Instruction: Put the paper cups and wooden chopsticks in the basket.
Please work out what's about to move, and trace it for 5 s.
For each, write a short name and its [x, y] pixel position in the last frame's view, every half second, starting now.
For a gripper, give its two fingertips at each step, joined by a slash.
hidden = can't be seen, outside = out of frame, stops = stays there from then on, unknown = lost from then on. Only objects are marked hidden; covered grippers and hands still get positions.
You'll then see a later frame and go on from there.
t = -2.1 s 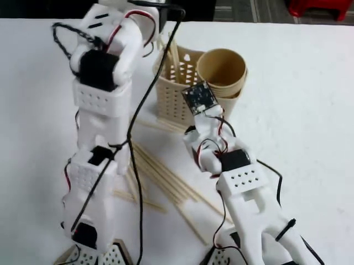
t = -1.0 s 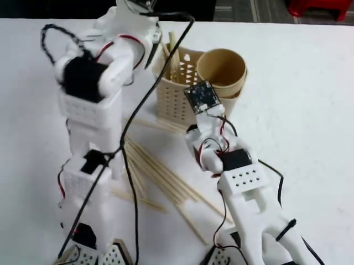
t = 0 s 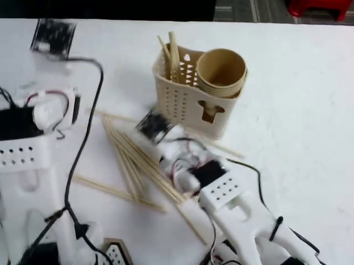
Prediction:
wooden chopstick: [159, 168] [159, 168] [159, 168] [159, 168] [163, 171] [163, 171] [161, 170] [160, 170] [157, 158] [154, 139] [152, 89]
left gripper: [53, 86]/[69, 88] [61, 142]/[75, 144] [64, 152]/[76, 153] stops
right gripper: [167, 156]/[178, 147] [148, 165]/[158, 156] [146, 162]/[155, 154] [145, 158]/[152, 152] [152, 153]/[159, 146] [148, 162]/[158, 153] [148, 162]/[155, 155] [147, 161]/[152, 157] [154, 159]/[158, 156] [160, 149]/[165, 145] [153, 94]/[158, 90]

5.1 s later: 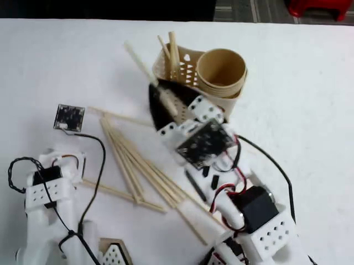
beige perforated basket: [198, 93] [198, 93] [198, 93] [198, 93] [198, 93] [198, 92] [200, 89] [202, 86] [200, 88] stops
stack of brown paper cups: [221, 73] [221, 73] [221, 73] [221, 73] [221, 73] [221, 73] [223, 68] [224, 64] [222, 67] [220, 70] [220, 70]
wooden chopstick: [152, 79] [168, 31] [167, 45] [175, 66] [175, 66] [176, 66] [178, 61] [180, 56] [180, 58] stops
wooden chopstick: [133, 120] [133, 120] [133, 120] [133, 120] [133, 120] [133, 120] [133, 120] [134, 122] [136, 125] [137, 128] [137, 128]
wooden chopstick: [201, 139] [201, 139] [201, 139] [201, 139] [201, 139] [201, 139] [201, 138] [201, 141] [199, 150] [196, 160] [195, 160]
right gripper: [151, 83]/[157, 79] [169, 43]/[176, 38] [169, 44]/[178, 40] [171, 79]/[183, 73] [153, 126]/[163, 117] [141, 127]/[149, 116] [143, 127]/[148, 117] [145, 127]/[149, 120] [144, 128]/[148, 122] [143, 130]/[146, 124] [146, 137]/[151, 127]

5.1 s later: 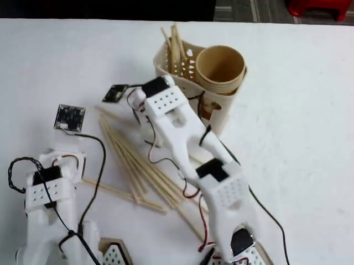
wooden chopstick: [137, 128] [137, 128] [137, 128] [137, 129] [136, 130] [136, 130] [136, 131] [138, 135] [138, 135] [136, 137] [136, 137]
wooden chopstick: [195, 160] [195, 158] [195, 157] [195, 158] [195, 159] [194, 159] [194, 169] [195, 184] [196, 188] [196, 190] [196, 192]
wooden chopstick: [189, 195] [189, 195] [189, 195] [189, 195] [189, 195] [189, 195] [189, 195] [189, 195] [189, 195] [186, 192] [181, 176]
right gripper: [146, 138]/[152, 127] [152, 141]/[157, 132] [153, 139]/[158, 131] [153, 141]/[159, 133] [155, 147]/[161, 138] [151, 143]/[155, 137] [150, 144]/[156, 137] [149, 152]/[158, 141] [139, 171]/[148, 160] [136, 165]/[142, 156] [142, 152]/[145, 148]

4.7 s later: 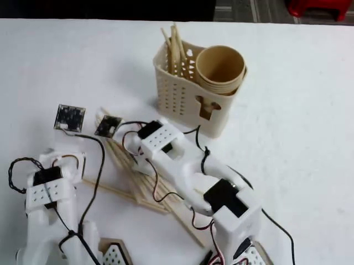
wooden chopstick: [183, 188] [180, 166] [149, 108] [138, 36] hidden [173, 14] [174, 58] [172, 71] [170, 74] [172, 73] [174, 72]
left gripper: [66, 153]/[78, 154] [66, 153]/[78, 154] [66, 153]/[78, 154] [66, 153]/[78, 154] [66, 153]/[78, 154] [66, 153]/[78, 154] [66, 153]/[78, 154] [66, 153]/[78, 154] [66, 153]/[78, 154] [69, 142]/[81, 147] [76, 134]/[87, 144]
right gripper: [137, 161]/[141, 157] [145, 144]/[149, 140] [147, 110]/[151, 107] [136, 38]/[142, 34] [163, 6]/[170, 6] [169, 4]/[175, 3] [169, 14]/[182, 10] [178, 56]/[192, 50] [188, 105]/[201, 99] [206, 103]/[220, 100] [221, 103]/[234, 102]

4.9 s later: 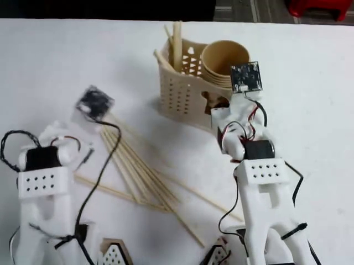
wooden chopstick: [118, 162] [118, 162] [118, 162] [118, 162] [122, 161] [122, 163] [109, 174] hidden [157, 19] hidden hidden
left gripper: [72, 132]/[84, 141] [93, 140]/[99, 154] [110, 151]/[110, 168] [120, 163]/[119, 180] [130, 166]/[128, 181] [133, 170]/[131, 179] [129, 176]/[129, 180] [144, 117]/[147, 121] [159, 37]/[165, 40] [173, 0]/[180, 1] [171, 25]/[178, 29]
right gripper: [221, 102]/[235, 101] [218, 108]/[227, 107] [217, 111]/[225, 110] [220, 109]/[228, 108] [220, 109]/[228, 108] [220, 109]/[228, 108] [220, 109]/[228, 108] [236, 109]/[245, 108] [247, 105]/[256, 105] [249, 103]/[259, 103] [249, 103]/[259, 103]

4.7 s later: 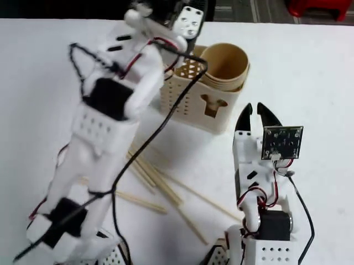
wooden chopstick: [121, 160] [121, 160] [121, 160] [121, 160] [121, 160] [117, 162] [109, 165] [97, 158] [98, 119] [129, 59] [158, 11]
wooden chopstick: [176, 206] [176, 206] [176, 206] [176, 206] [176, 206] [178, 194] [182, 175] [185, 173] stops
left gripper: [178, 0]/[186, 0] [167, 42]/[172, 49] [155, 85]/[159, 98] [147, 119]/[148, 136] [143, 141]/[143, 158] [142, 156]/[142, 170] [143, 161]/[143, 168] [131, 155]/[132, 158] [125, 106]/[127, 110] [143, 38]/[148, 40] [161, 0]/[168, 0]

